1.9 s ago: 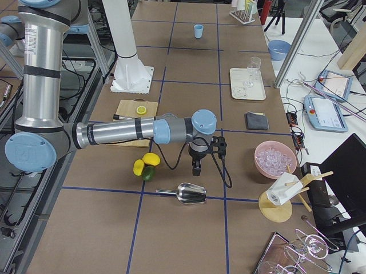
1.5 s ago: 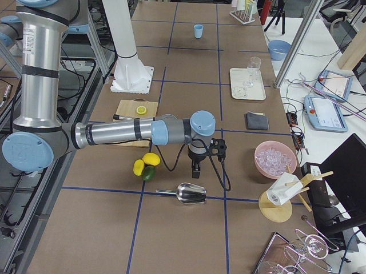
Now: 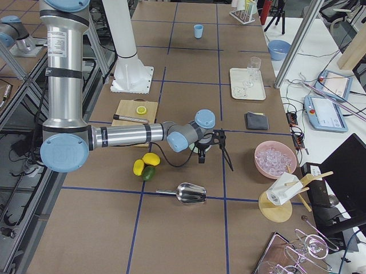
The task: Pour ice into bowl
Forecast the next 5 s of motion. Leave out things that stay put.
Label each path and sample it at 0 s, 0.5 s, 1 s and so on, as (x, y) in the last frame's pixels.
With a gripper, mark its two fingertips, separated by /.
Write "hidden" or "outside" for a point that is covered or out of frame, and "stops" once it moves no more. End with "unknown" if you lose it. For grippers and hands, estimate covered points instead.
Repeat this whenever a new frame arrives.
small pale green bowl: (200, 146) (201, 146) (202, 141) (203, 120) (204, 99) (200, 86) (197, 74) (195, 70) (195, 70) hidden hidden
robot's left gripper: outside outside outside outside outside outside outside outside outside outside/(203, 1) (205, 5)/(201, 8)
robot's right gripper: (199, 145)/(200, 161) (201, 149)/(201, 162) (200, 152)/(200, 158) (201, 135)/(201, 136) (200, 103)/(200, 103) (193, 80)/(192, 80) (189, 74)/(189, 75) (190, 75)/(189, 75) (190, 73)/(189, 76) (197, 63)/(192, 73) (205, 69)/(199, 81)

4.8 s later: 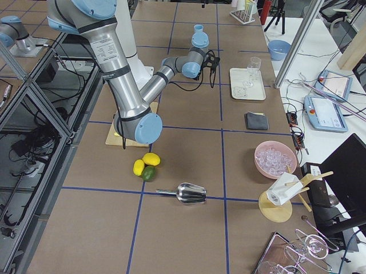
robot's left gripper: (207, 1)/(203, 5) (200, 9)/(197, 13) (195, 16)/(193, 20) (194, 17)/(192, 22) (193, 20)/(191, 26) (192, 23)/(192, 28) (193, 22)/(193, 28) (194, 24)/(194, 30) (196, 26)/(196, 32) (197, 29)/(197, 35) (197, 29)/(197, 35)
robot's right gripper: (202, 65)/(196, 77) (206, 72)/(201, 84) stops

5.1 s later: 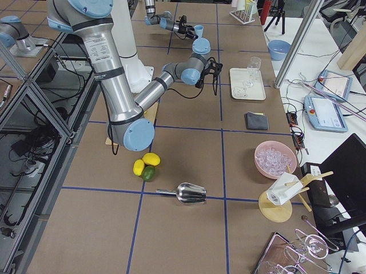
light blue cup: (198, 31) (198, 31) (198, 31) (198, 31) (199, 31) (200, 30) (200, 32) (199, 33) (197, 36) (190, 47) hidden
robot's left gripper: (197, 29)/(198, 35) (198, 29)/(198, 35) (199, 29)/(200, 35) (200, 30)/(201, 36) (201, 31)/(202, 36) (202, 31)/(202, 35) (204, 33)/(203, 37) (205, 34)/(204, 39) (201, 39)/(198, 46) (197, 47)/(193, 55) (197, 48)/(193, 56)
robot's right gripper: (206, 74)/(200, 87) (206, 74)/(200, 87) (206, 74)/(200, 87) (206, 74)/(200, 87) (206, 74)/(200, 87) (206, 74)/(200, 86) (206, 73)/(200, 86) (205, 75)/(199, 88) (206, 78)/(200, 91) (207, 81)/(200, 94) (206, 84)/(199, 97)

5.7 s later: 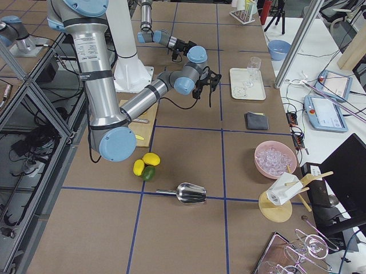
light blue cup: hidden hidden hidden (195, 46) (196, 43) (196, 38) (196, 33) (196, 31) (197, 28) stops
robot's left gripper: (200, 50)/(197, 55) (201, 50)/(198, 54) (201, 50)/(198, 54) (203, 43)/(200, 50) (203, 40)/(199, 49) (200, 41)/(198, 46) (198, 34)/(197, 39) (197, 28)/(196, 33) (198, 27)/(197, 32) (200, 27)/(200, 31) (203, 28)/(203, 32)

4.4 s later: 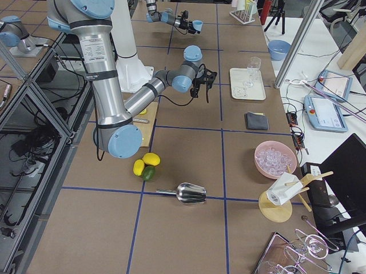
robot's left gripper: (199, 27)/(199, 31) (202, 28)/(203, 32) (203, 28)/(203, 33) (203, 29)/(203, 34) (203, 30)/(203, 34) (203, 30)/(203, 35) (201, 30)/(201, 36) (198, 28)/(197, 35) (194, 30)/(192, 36) (190, 28)/(186, 34) (191, 21)/(185, 26)
robot's right gripper: (203, 84)/(197, 96) (202, 84)/(196, 96) (202, 84)/(196, 96) (202, 82)/(197, 94) (203, 82)/(197, 94) (203, 81)/(197, 94) (203, 81)/(197, 93) (203, 80)/(197, 92) (203, 80)/(197, 92) (200, 75)/(195, 88) (192, 71)/(187, 82)

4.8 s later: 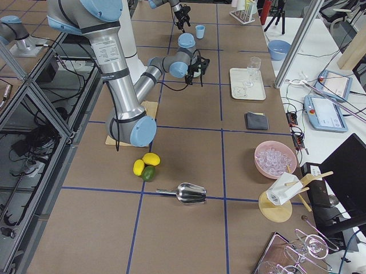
small pale green bowl: (195, 70) (195, 70) (195, 70) (195, 70) (196, 71) (197, 72) (197, 78) (193, 102) (190, 126) (188, 137) (188, 142)
robot's left gripper: (189, 25)/(184, 31) (194, 13)/(189, 17) (199, 5)/(195, 9) (199, 3)/(195, 8) stops
robot's right gripper: (196, 72)/(191, 83) (189, 72)/(184, 82) (189, 71)/(184, 81) (191, 69)/(186, 78) (193, 72)/(189, 79) (191, 75)/(191, 76) (191, 80)/(191, 81) (189, 108)/(189, 109) (187, 137)/(186, 138) (185, 145)/(185, 146) (185, 147)/(185, 149)

